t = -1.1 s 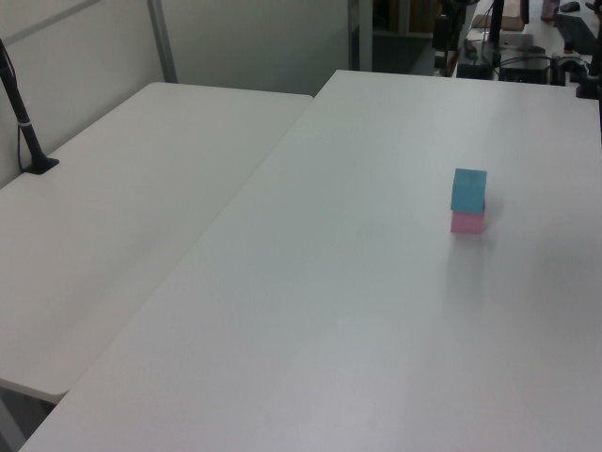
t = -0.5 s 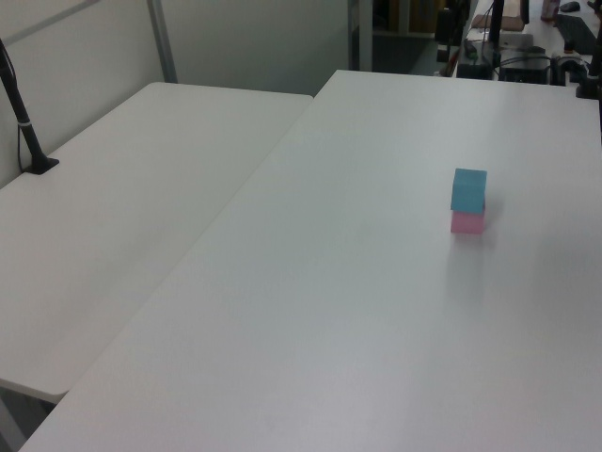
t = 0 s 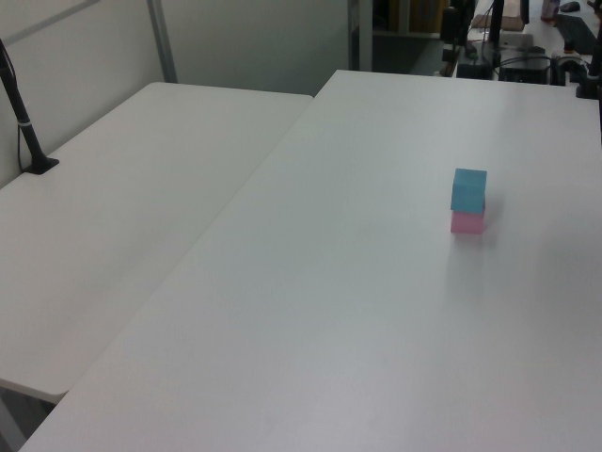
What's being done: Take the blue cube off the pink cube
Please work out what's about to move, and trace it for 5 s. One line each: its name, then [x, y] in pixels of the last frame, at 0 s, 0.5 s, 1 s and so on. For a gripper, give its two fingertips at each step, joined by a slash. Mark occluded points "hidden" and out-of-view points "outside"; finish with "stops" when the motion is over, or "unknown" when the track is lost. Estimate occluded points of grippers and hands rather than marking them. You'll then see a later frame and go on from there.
blue cube: [468, 191] [468, 191] [468, 191] [468, 191] [468, 191] [468, 192] [458, 181] [432, 173] [402, 171] [394, 156] [391, 154]
gripper: [461, 47]/[449, 62] [486, 82]/[481, 98] [481, 116]/[480, 135] [471, 147]/[471, 168] [472, 161]/[473, 183] [475, 177]/[478, 195] [466, 175]/[467, 188] [446, 151]/[446, 163] [407, 161]/[404, 173] [403, 146]/[400, 157] [400, 144]/[395, 155]

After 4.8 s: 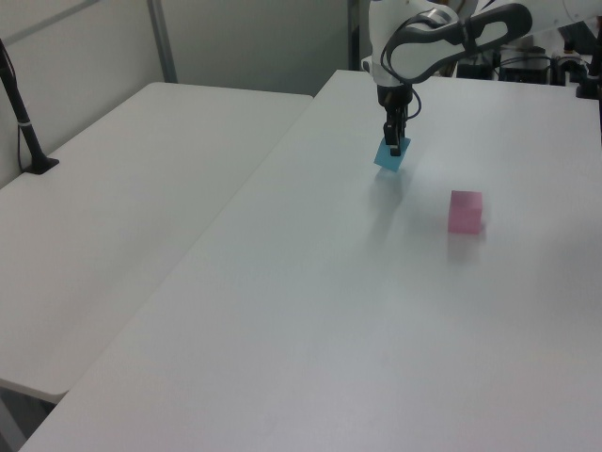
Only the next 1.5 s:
gripper: [401, 144]/[396, 156] [397, 144]/[392, 156] [396, 137]/[389, 158] [400, 89]/[389, 111]

